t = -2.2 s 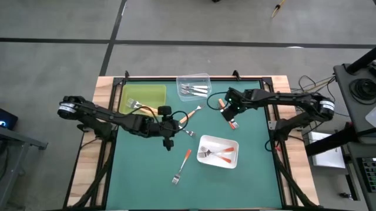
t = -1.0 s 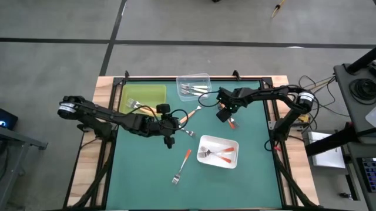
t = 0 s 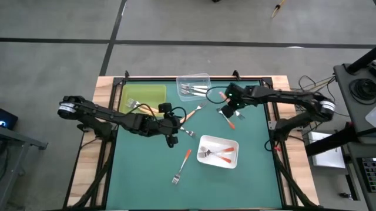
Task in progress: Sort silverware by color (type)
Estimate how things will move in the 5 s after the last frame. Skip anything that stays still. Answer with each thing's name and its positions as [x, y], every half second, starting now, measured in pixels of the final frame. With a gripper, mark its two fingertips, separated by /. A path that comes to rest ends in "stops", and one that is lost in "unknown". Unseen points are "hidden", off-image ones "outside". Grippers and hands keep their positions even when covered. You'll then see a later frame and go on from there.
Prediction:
wooden-handled fork: [232, 105] [223, 105] [214, 108] [211, 110] [207, 111] [206, 111] [200, 103] [180, 88] [176, 89] [187, 89] [198, 89]
robot's left gripper: [182, 117]/[183, 122] [192, 115]/[193, 120] [194, 106]/[196, 111] [194, 104]/[199, 113] [198, 105]/[201, 110] [199, 106]/[199, 107] [195, 100]/[196, 101] [170, 85]/[170, 87] [165, 89]/[166, 90] [181, 87]/[182, 88] [185, 88]/[186, 90]
robot's right gripper: [229, 105]/[230, 105] [219, 100]/[220, 100] [209, 107]/[210, 106] [206, 108]/[206, 107] [203, 110]/[203, 109] [202, 110]/[203, 108] [205, 104]/[208, 99] [208, 114]/[209, 108] [198, 106]/[199, 103] [199, 93]/[198, 90] [201, 90]/[201, 87]

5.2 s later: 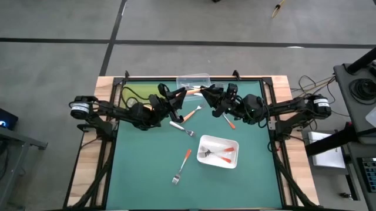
wooden-handled fork: [203, 90] [205, 90] [208, 91] [209, 93] [204, 100] [192, 105] [189, 106] [187, 107] [187, 103] [186, 98] [180, 95]
robot's left gripper: [185, 89]/[186, 90] [186, 89]/[187, 90] [185, 89]/[189, 95] [189, 92]/[194, 101] [187, 102]/[190, 112] [179, 101]/[182, 111] [180, 101]/[183, 110] [182, 102]/[182, 102] [180, 96]/[180, 96] [169, 85]/[169, 85] [164, 83]/[164, 83]
robot's right gripper: [201, 89]/[201, 86] [202, 88]/[202, 87] [204, 88]/[204, 88] [211, 91]/[211, 91] [202, 105]/[202, 105] [184, 108]/[184, 108] [181, 109]/[181, 109] [181, 110]/[181, 110] [182, 108]/[182, 103] [177, 94]/[179, 88] [170, 93]/[172, 88]

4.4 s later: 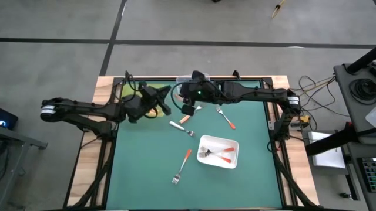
wooden-handled fork: [187, 99] [180, 95] [177, 95] [176, 94] [175, 90] [170, 81] [161, 77] [156, 82] [155, 86] stops
robot's left gripper: [170, 86]/[170, 86] [163, 83]/[163, 83] [166, 84]/[166, 84] [165, 84]/[165, 84] [163, 82]/[165, 85] [144, 72]/[153, 81] [129, 73]/[139, 80] [123, 72]/[133, 78] [127, 75]/[136, 81] [136, 74]/[145, 81] [145, 72]/[151, 79]
robot's right gripper: [180, 94]/[182, 89] [171, 94]/[173, 88] [167, 92]/[169, 88] [168, 91]/[168, 90] [170, 90]/[170, 89] [170, 82]/[170, 81] [157, 79]/[157, 78] [150, 84]/[150, 83] stops

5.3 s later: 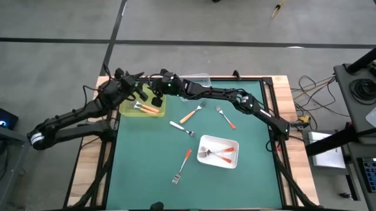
wooden-handled fork: [154, 87] [149, 92] [146, 96] stops
robot's left gripper: [145, 73]/[147, 76] [139, 71]/[139, 71] [138, 71]/[138, 71] [144, 74]/[144, 74] [149, 77]/[149, 77] [154, 93]/[154, 93] [145, 101]/[145, 101] [144, 99]/[144, 99] [143, 94]/[144, 99] stops
robot's right gripper: [148, 86]/[149, 85] [150, 88]/[152, 82] [164, 97]/[166, 91] [173, 101]/[174, 96] [183, 102]/[184, 97] [202, 103]/[203, 98] [210, 101]/[211, 96] stops

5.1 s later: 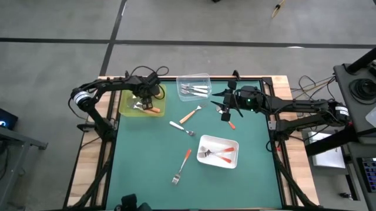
robot's left gripper: [146, 94]/[147, 99] [147, 93]/[148, 98] [148, 96]/[148, 98] [145, 96]/[145, 97] [143, 103]/[144, 104] stops

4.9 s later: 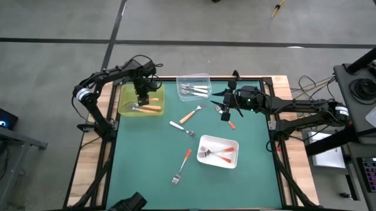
robot's left gripper: [145, 102]/[145, 103] [146, 102]/[146, 104] [143, 96]/[144, 99] [145, 99]/[145, 99] [141, 104]/[141, 104] [139, 105]/[139, 105] [138, 97]/[138, 97] [154, 92]/[154, 92] [163, 82]/[164, 82] stops
robot's right gripper: [211, 100]/[212, 95] [211, 100]/[212, 95] [211, 101]/[212, 95] [211, 102]/[212, 97] [210, 101]/[211, 96] [210, 101]/[211, 96] [210, 101]/[211, 96] [209, 95]/[212, 90] [226, 58]/[231, 55] [231, 52]/[232, 52] [225, 80]/[226, 80]

